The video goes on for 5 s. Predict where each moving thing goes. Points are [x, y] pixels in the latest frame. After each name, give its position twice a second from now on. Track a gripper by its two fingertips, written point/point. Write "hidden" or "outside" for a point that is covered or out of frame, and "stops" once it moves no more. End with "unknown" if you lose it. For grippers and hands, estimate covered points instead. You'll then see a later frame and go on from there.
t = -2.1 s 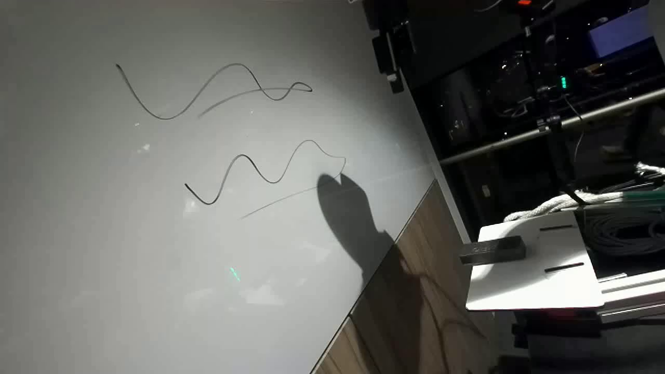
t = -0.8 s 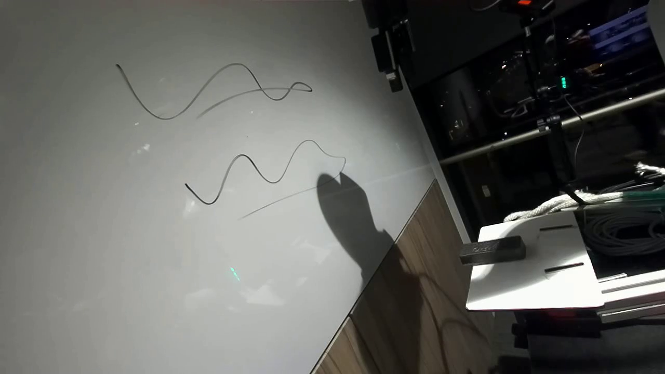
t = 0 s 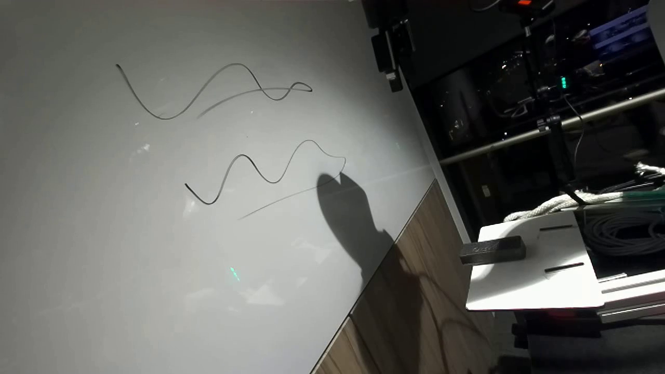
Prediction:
gripper: [409, 76]/[398, 90] [409, 77]/[398, 90] [415, 97]/[406, 111] [449, 144]/[443, 161] [470, 184]/[468, 205] [481, 205]/[479, 227] [492, 223]/[491, 246] [502, 233]/[500, 256] [505, 241]/[506, 257] [499, 240]/[503, 261] [496, 236]/[501, 261]

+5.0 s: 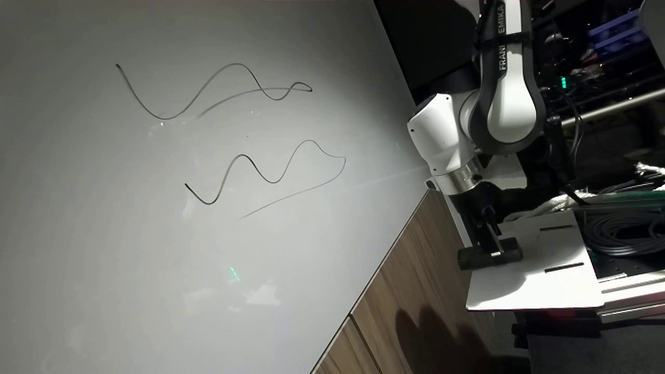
black whiteboard eraser: [489, 253] [489, 253] [489, 253] [455, 231] [416, 206] [326, 164] [229, 125] [176, 107] [153, 107] [130, 107] [146, 103]
gripper: [496, 236]/[501, 261] [492, 235]/[497, 259] [498, 242]/[501, 259] [488, 239]/[490, 253] [429, 197]/[430, 209] [343, 156]/[341, 167] [255, 128]/[247, 138] [179, 73]/[165, 81] [171, 65]/[154, 72] [160, 106]/[142, 118] [173, 112]/[156, 126]

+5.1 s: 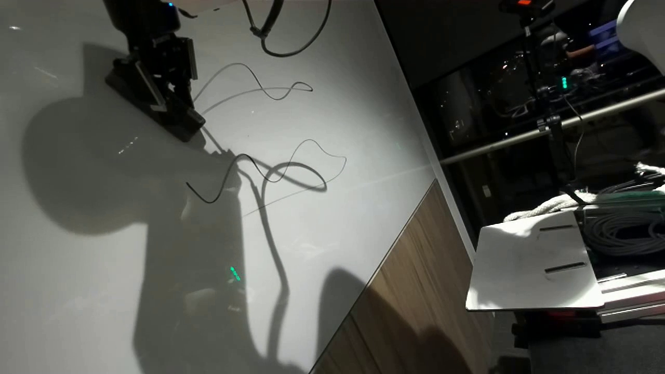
black whiteboard eraser: [155, 101] [240, 88] [298, 71] [330, 71] [315, 75] [274, 75] [224, 76] [211, 128] [200, 176] [206, 194] [234, 179]
gripper: [188, 108]/[173, 122] [261, 90]/[251, 103] [313, 67]/[304, 78] [346, 77]/[338, 86] [332, 78]/[324, 87] [287, 76]/[278, 86] [245, 81]/[237, 92] [239, 104]/[231, 116] [225, 182]/[217, 198] [229, 196]/[221, 213] [254, 180]/[248, 195]

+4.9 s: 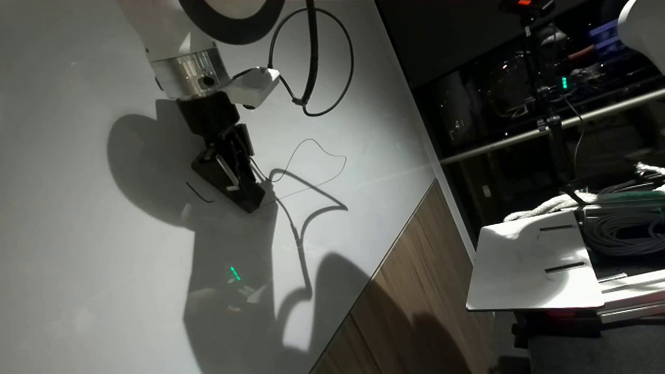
black whiteboard eraser: [228, 182] [275, 163] [311, 145] [339, 134] [338, 147] [306, 163] [271, 191] [260, 205] [264, 209] [314, 182] [346, 157]
gripper: [249, 182]/[242, 197] [291, 165]/[285, 178] [325, 145]/[319, 157] [353, 132]/[347, 143] [350, 147]/[344, 159] [319, 162]/[313, 175] [285, 193]/[278, 209] [265, 218]/[255, 235] [280, 212]/[273, 227] [329, 183]/[324, 196] [362, 151]/[357, 161]

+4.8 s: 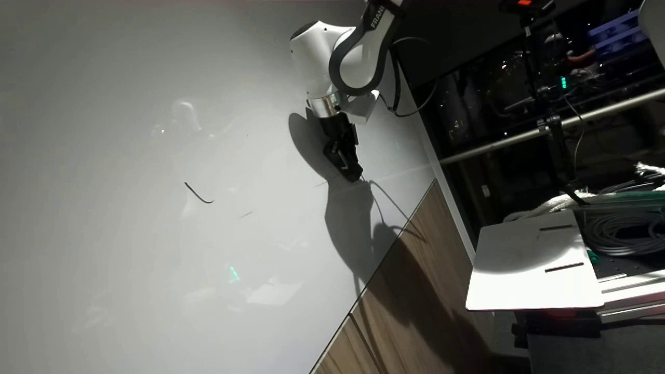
black whiteboard eraser: [343, 162] [352, 148] [328, 164] [302, 183] [255, 193] [207, 202] [179, 206] [153, 209] [168, 207] [240, 191] [298, 181]
gripper: [353, 162]/[349, 173] [363, 148]/[358, 158] [347, 163]/[342, 174] [316, 183]/[312, 196] [276, 201]/[270, 217] [231, 202]/[222, 220] [205, 194]/[192, 213] [184, 207]/[168, 227] [204, 205]/[189, 224] [261, 185]/[252, 201] [325, 194]/[319, 208]

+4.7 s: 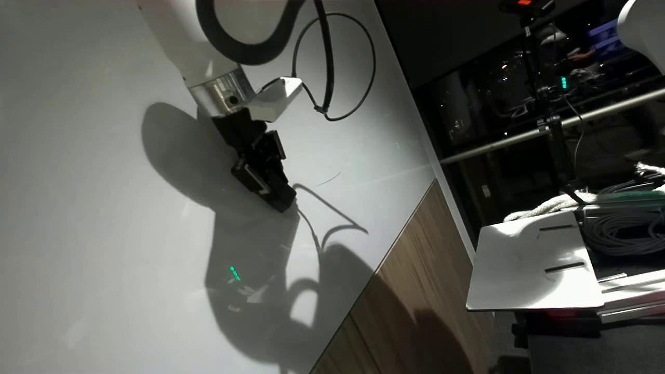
black whiteboard eraser: [264, 186] [315, 179] [346, 169] [350, 155] [354, 143] [339, 159] [313, 182] [303, 183] [319, 170] [334, 158] [326, 149]
gripper: [283, 184]/[275, 199] [345, 192]/[340, 206] [354, 166]/[347, 177] [356, 159]/[349, 170] [364, 143]/[357, 153] [352, 159]/[345, 170] [326, 182]/[320, 196] [312, 182]/[306, 198] [334, 170]/[330, 184] [347, 153]/[345, 166] [339, 149]/[335, 162]

